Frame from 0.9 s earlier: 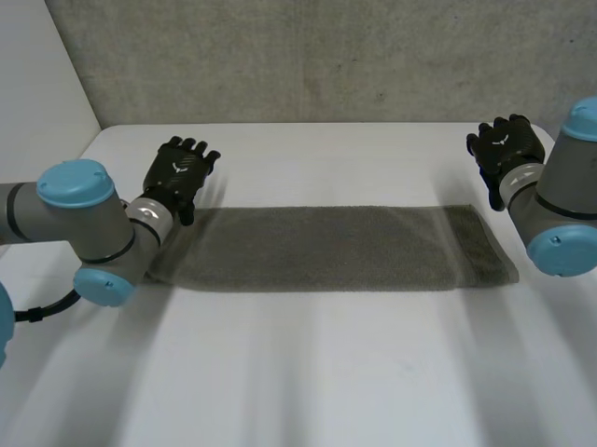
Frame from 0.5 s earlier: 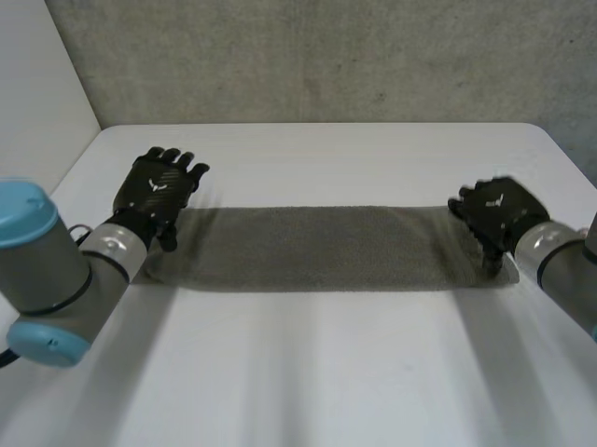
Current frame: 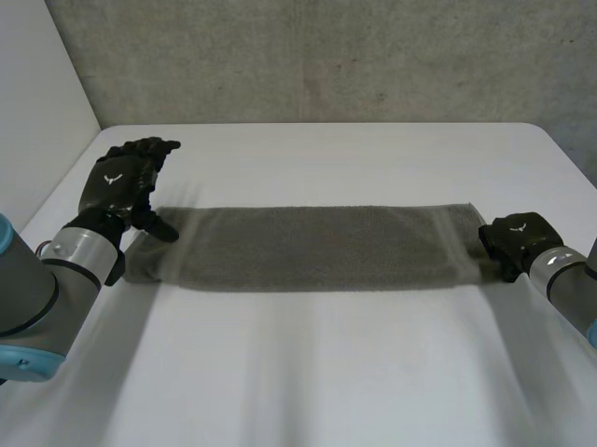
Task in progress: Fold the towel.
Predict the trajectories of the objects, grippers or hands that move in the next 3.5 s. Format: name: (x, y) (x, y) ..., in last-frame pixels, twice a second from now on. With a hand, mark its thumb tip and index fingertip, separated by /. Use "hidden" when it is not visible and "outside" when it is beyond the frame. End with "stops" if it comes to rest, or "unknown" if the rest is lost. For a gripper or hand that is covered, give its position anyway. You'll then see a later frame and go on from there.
gray towel: (322, 248) (330, 253) (337, 259) (340, 261) (348, 261) (344, 263) (330, 266) (321, 268)
left robot hand: (174, 237)/(178, 144) (177, 241)/(182, 148) (180, 245)/(186, 151) (218, 246)/(231, 150) (248, 250)/(266, 152) (246, 242)/(264, 142) (239, 224)/(253, 120) (234, 213)/(246, 107)
right robot hand: (508, 278)/(484, 237) (410, 287)/(381, 245) (312, 295)/(278, 253) (365, 296)/(330, 244) (439, 292)/(418, 245) (422, 286)/(404, 233) (382, 280)/(353, 203) (357, 276)/(323, 185)

